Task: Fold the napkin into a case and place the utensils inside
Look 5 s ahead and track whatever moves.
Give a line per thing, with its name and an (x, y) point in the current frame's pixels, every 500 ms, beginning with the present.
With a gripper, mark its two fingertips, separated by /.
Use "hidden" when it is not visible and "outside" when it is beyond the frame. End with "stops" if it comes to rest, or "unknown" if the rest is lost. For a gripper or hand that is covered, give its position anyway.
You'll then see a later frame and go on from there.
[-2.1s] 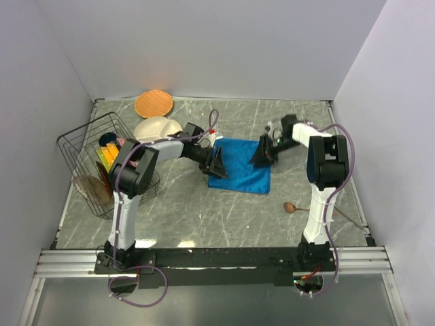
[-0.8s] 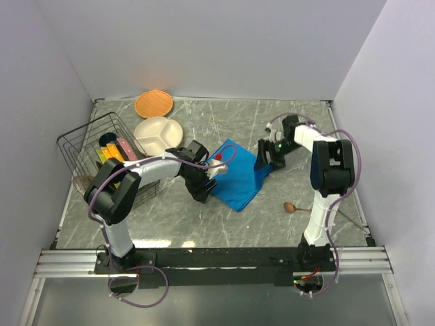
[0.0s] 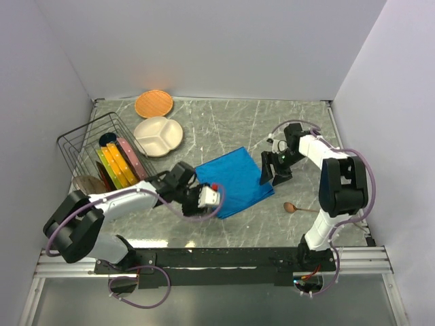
robot's left gripper: (205, 201)/(203, 214) (218, 208)/(215, 219) (220, 213)/(217, 220) (220, 214)/(220, 214) (223, 200)/(221, 207) (219, 202)/(216, 215) (219, 203)/(218, 212) (224, 193)/(223, 200) (224, 198)/(224, 200) (229, 182)/(229, 182) (231, 169)/(231, 169)
robot's right gripper: (261, 184)/(272, 185) (260, 184)/(265, 185) (260, 191)/(264, 192) (260, 192)/(264, 193) (260, 192)/(264, 193) (260, 192)/(264, 193) (260, 191)/(264, 192) (258, 191)/(265, 192) (256, 187)/(264, 188) (257, 180)/(262, 181) (262, 176)/(266, 177)

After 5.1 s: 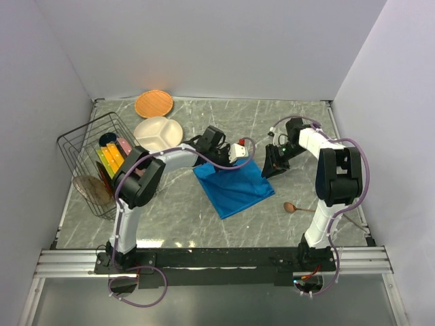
robot's left gripper: (232, 168)/(232, 168) (234, 161)/(234, 161) (237, 155)/(237, 155) (238, 152)/(238, 152) (239, 153)/(239, 153) (239, 152)/(239, 153) (237, 127)/(242, 140) (208, 87)/(226, 100) (212, 145)/(222, 141) (222, 163)/(230, 155) (225, 166)/(232, 158)
robot's right gripper: (262, 176)/(266, 177) (264, 176)/(267, 177) (264, 177)/(267, 177) (264, 177)/(267, 178) (264, 179)/(267, 179) (264, 176)/(268, 177) (259, 164)/(265, 166) (254, 125)/(271, 121) (235, 152)/(245, 158) (229, 171)/(238, 179) (232, 173)/(241, 183)

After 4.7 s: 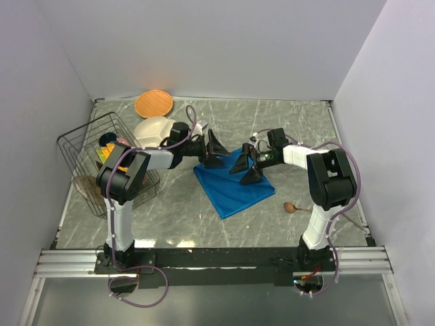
robot's left gripper: (224, 164)/(231, 155) (226, 170)/(232, 162) (225, 174)/(230, 166) (225, 174)/(229, 167) (224, 174)/(229, 167) (223, 174)/(227, 168) (221, 174)/(226, 168) (219, 151)/(223, 152) (217, 154)/(223, 154) stops
robot's right gripper: (230, 172)/(239, 182) (233, 174)/(242, 185) (238, 174)/(245, 185) (227, 172)/(235, 181) (224, 178)/(230, 188) (240, 181)/(245, 190) (245, 181)/(249, 189) (250, 159)/(253, 160) (247, 157)/(250, 158) stops

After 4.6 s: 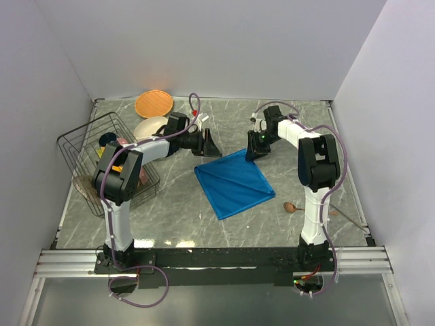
robot's left gripper: (216, 155)/(222, 155) (215, 156)/(221, 156) (215, 156)/(220, 156) (215, 156)/(220, 156) (226, 168)/(227, 168) (241, 156)/(241, 156) (238, 161)/(238, 161) stops
robot's right gripper: (246, 160)/(250, 160) (246, 159)/(250, 159) (246, 159)/(251, 158) (246, 158)/(250, 158) (245, 158)/(249, 158) (244, 156)/(249, 156) (234, 156)/(245, 161) (224, 177)/(231, 186) (232, 181)/(239, 189) (241, 186)/(247, 194) (247, 185)/(252, 194)

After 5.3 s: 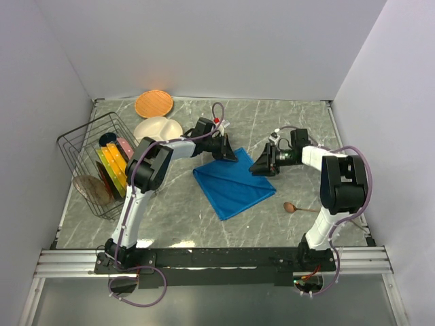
robot's left gripper: (236, 160)/(236, 160) (235, 161)/(236, 161) (239, 174)/(243, 172) (244, 186)/(248, 181) (235, 182)/(239, 176) (220, 177)/(223, 171) (216, 174)/(218, 169) (228, 170)/(228, 170) (225, 175)/(225, 175) stops
robot's right gripper: (249, 170)/(252, 174) (249, 182)/(250, 183) (250, 182)/(250, 182) (250, 182)/(250, 182) (250, 182)/(250, 182) (249, 182)/(249, 182) (249, 182)/(249, 182) (248, 182)/(248, 182) (230, 172)/(239, 179) (224, 178)/(231, 187) (239, 179)/(245, 188)

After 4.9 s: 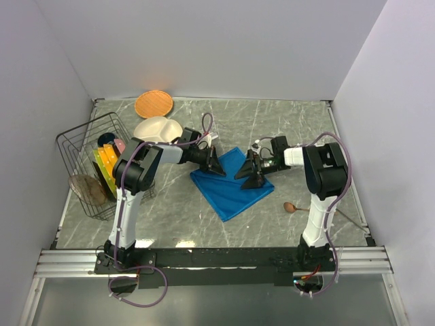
blue cloth napkin: (231, 183) (231, 183) (231, 183) (231, 183) (225, 186) (222, 190) (223, 194) (223, 198) stops
robot's left gripper: (225, 175)/(225, 175) (224, 174)/(224, 174) (222, 154)/(227, 156) (204, 163)/(210, 167) (199, 159)/(205, 162) (220, 157)/(224, 160) (230, 165)/(231, 166) (232, 172)/(232, 172) (232, 171)/(232, 171) (232, 170)/(232, 170) (207, 148)/(210, 155)
robot's right gripper: (235, 178)/(241, 187) (246, 180)/(252, 190) (249, 164)/(254, 167) (256, 167)/(263, 168) (255, 184)/(259, 185) (246, 195)/(259, 198) (254, 164)/(265, 167) (249, 162)/(260, 166) (243, 165)/(251, 168) (243, 172)/(246, 173) (243, 174)/(243, 174)

